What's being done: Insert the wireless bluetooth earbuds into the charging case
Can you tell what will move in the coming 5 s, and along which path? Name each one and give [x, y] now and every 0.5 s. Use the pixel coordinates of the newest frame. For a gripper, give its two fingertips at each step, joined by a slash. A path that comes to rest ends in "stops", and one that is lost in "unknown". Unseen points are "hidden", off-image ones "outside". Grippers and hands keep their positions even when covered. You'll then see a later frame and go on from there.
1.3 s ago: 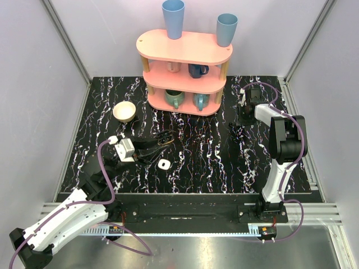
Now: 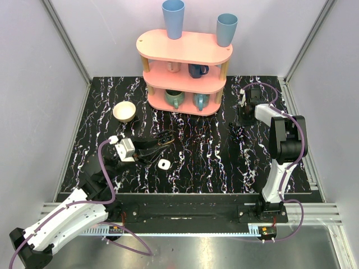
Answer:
black charging case: [165, 138] [166, 138] [167, 138] [168, 137] [170, 133] [169, 130] [168, 127] [167, 127] [166, 127] stops
black earbud: [240, 124] hidden hidden hidden [218, 99] [199, 108] [177, 120] [170, 123] [167, 124] [165, 126] [165, 126]
left gripper: [164, 139]/[169, 145] [165, 139]/[170, 145] [166, 139]/[171, 146] [166, 138]/[171, 145] [168, 135]/[173, 142] [167, 132]/[173, 138] [166, 131]/[172, 136] stops
right gripper: [239, 122]/[241, 125] [241, 118]/[243, 121] [243, 115]/[245, 117] [241, 109]/[242, 112] [217, 97]/[217, 100] [199, 107]/[199, 109] [177, 119]/[176, 122] [170, 121]/[170, 124] [166, 122]/[166, 125] [165, 124]/[165, 127] [164, 125]/[164, 127]

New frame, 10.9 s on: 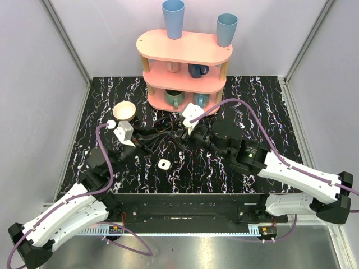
black charging case: [163, 125] [160, 126] [157, 127] stops
black earbud: [164, 126] [162, 127] [159, 127] stops
left gripper: [162, 128]/[168, 133] [159, 129]/[165, 134] [156, 130]/[162, 135] stops
right gripper: [169, 132]/[169, 134] [190, 126]/[189, 132] [214, 120]/[213, 128] [231, 113]/[229, 124] [228, 111]/[227, 122] [227, 111]/[225, 122] [226, 111]/[224, 122] [225, 112]/[223, 122] [225, 113]/[223, 124] [224, 115]/[222, 125] [224, 116]/[222, 126]

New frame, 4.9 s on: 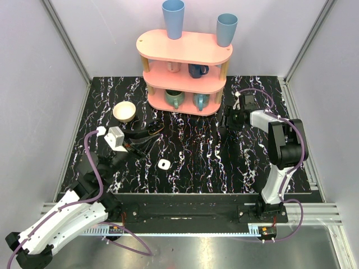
black earbud: [231, 124] [231, 124] [231, 124] [231, 124] [231, 124] [231, 124] [231, 124] [231, 124] hidden hidden [211, 95]
right gripper: [224, 116]/[222, 127] [225, 116]/[223, 126] [226, 116]/[225, 125] [227, 117]/[226, 124] [227, 119]/[227, 125] [228, 121]/[228, 125] [229, 122]/[229, 125] [229, 122]/[229, 126] [225, 115]/[226, 119] [220, 106]/[220, 110] [214, 96]/[213, 99]

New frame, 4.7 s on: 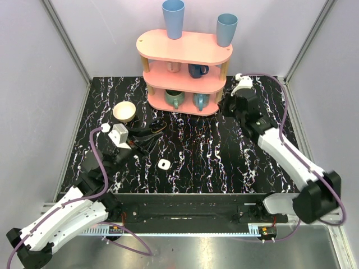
black earbud: hidden [211, 95] [186, 107] [169, 117] [157, 124] [157, 124] [156, 125] [155, 126] [155, 127] [156, 129] [157, 131]
right gripper: [219, 103]/[219, 106] [211, 93]/[210, 96] [186, 105]/[185, 108] [169, 115]/[167, 118] [157, 122]/[156, 125] [157, 122]/[156, 125] [156, 123]/[155, 126] [155, 124]/[154, 127] [154, 125]/[154, 128] [157, 118]/[159, 127] [160, 110]/[165, 127]

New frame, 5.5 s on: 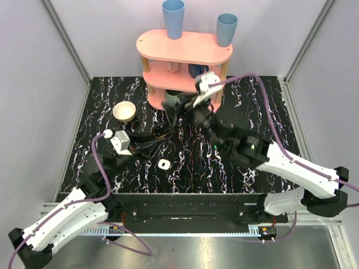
black charging case: [162, 131] [166, 136] [166, 137] [171, 138] [182, 137] [193, 137] [201, 142] [207, 148] [207, 150] [207, 152] [208, 154]
left gripper: [160, 133]/[166, 139] [164, 137]/[169, 144] [166, 137]/[171, 144] [171, 136]/[176, 143] [181, 136]/[186, 142] [191, 135]/[196, 141] [199, 140]/[203, 146] [205, 145]/[209, 150] [207, 147]/[210, 152] [208, 149]/[210, 154] [208, 150]/[211, 156]
right gripper: [163, 103]/[171, 127] [162, 114]/[171, 130] [161, 121]/[171, 134] [170, 125]/[178, 137] [192, 124]/[198, 137] [215, 123]/[217, 137] [216, 126]/[219, 141] [217, 128]/[220, 145] stops

